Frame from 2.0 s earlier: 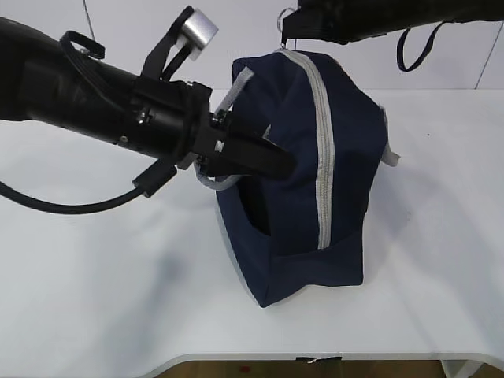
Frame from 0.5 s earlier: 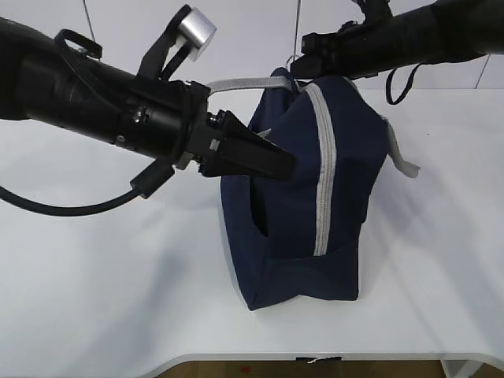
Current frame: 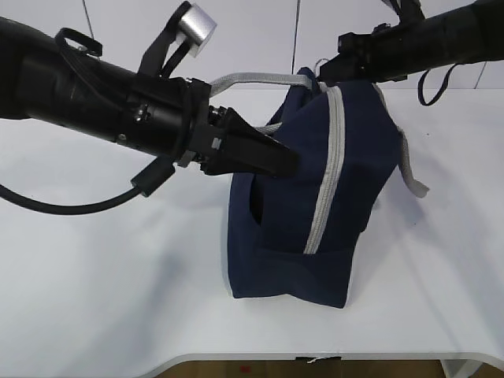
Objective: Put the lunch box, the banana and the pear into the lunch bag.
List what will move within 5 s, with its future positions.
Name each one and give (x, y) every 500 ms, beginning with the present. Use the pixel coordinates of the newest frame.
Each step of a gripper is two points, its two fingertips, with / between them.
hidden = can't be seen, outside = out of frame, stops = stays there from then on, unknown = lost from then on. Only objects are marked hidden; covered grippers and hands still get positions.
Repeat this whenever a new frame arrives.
navy and white lunch bag: (312, 189) (313, 184) (313, 184) (321, 187) (322, 190) (314, 187) (312, 185) (320, 187) (330, 190) (343, 196) (348, 198)
robot's left gripper: (284, 163)/(288, 165) (279, 142)/(290, 151) (272, 126)/(282, 135) (267, 116)/(277, 125) (267, 116)/(277, 126) (264, 106)/(272, 117) (265, 96)/(271, 111) (283, 114)/(289, 132) (300, 124)/(306, 145) (325, 129)/(336, 153) (375, 162)/(390, 202)
robot's right gripper: (331, 76)/(331, 76) (359, 80)/(359, 80) (372, 93)/(372, 93) (394, 99)/(394, 100) (404, 121)/(404, 121) (405, 118)/(405, 118) (400, 101)/(401, 101) (419, 113)/(419, 113) (443, 115)/(443, 115) (465, 134)/(466, 134) (489, 120)/(490, 120)

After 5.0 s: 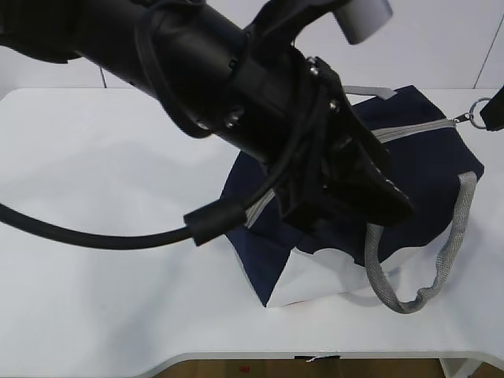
navy and white lunch bag: (348, 198) (349, 200) (348, 202) (348, 204) (347, 205) (346, 206) (340, 206) (334, 206) (319, 178) (317, 171) (317, 169)
robot's left gripper: (381, 162)/(397, 204) (416, 190)/(433, 243) (410, 159)/(427, 206) (427, 153)/(443, 199) (421, 168)/(433, 212) (420, 168)/(424, 188) (393, 178)/(393, 179) (367, 185)/(367, 185) (337, 150)/(337, 150) (329, 139)/(329, 139) (327, 120)/(327, 120)
robot's right gripper: (490, 120)/(490, 121) (495, 115)/(495, 115) (492, 114)/(492, 114) (486, 110)/(486, 110) (481, 107)/(482, 107) (477, 105)/(478, 105) (477, 105)/(478, 105) (478, 110)/(478, 110) (480, 112)/(480, 112) (490, 125)/(491, 125) (495, 140)/(496, 140)

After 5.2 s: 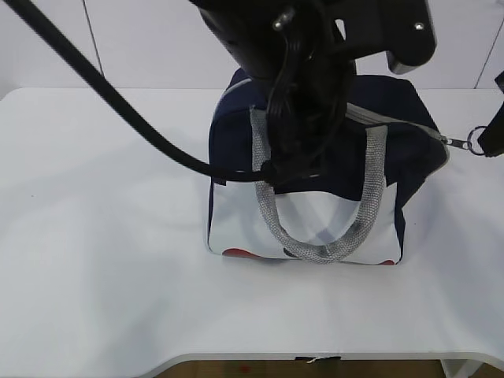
navy and white lunch bag: (317, 169) (312, 168) (307, 167) (302, 165) (301, 165) (300, 186) (298, 211) stops
robot's left gripper: (326, 116)/(326, 117) (321, 103)/(321, 104) (320, 83)/(321, 83) (313, 67)/(313, 68) (314, 64)/(315, 65) (317, 30)/(326, 60) (323, 55)/(338, 95) outside outside outside outside
robot's right gripper: (492, 147)/(492, 147) (486, 158)/(486, 158) (477, 171)/(478, 171) (471, 192)/(472, 192) (464, 205)/(464, 205) (451, 203)/(461, 204) (425, 180)/(451, 186) (432, 78)/(457, 83) outside outside outside

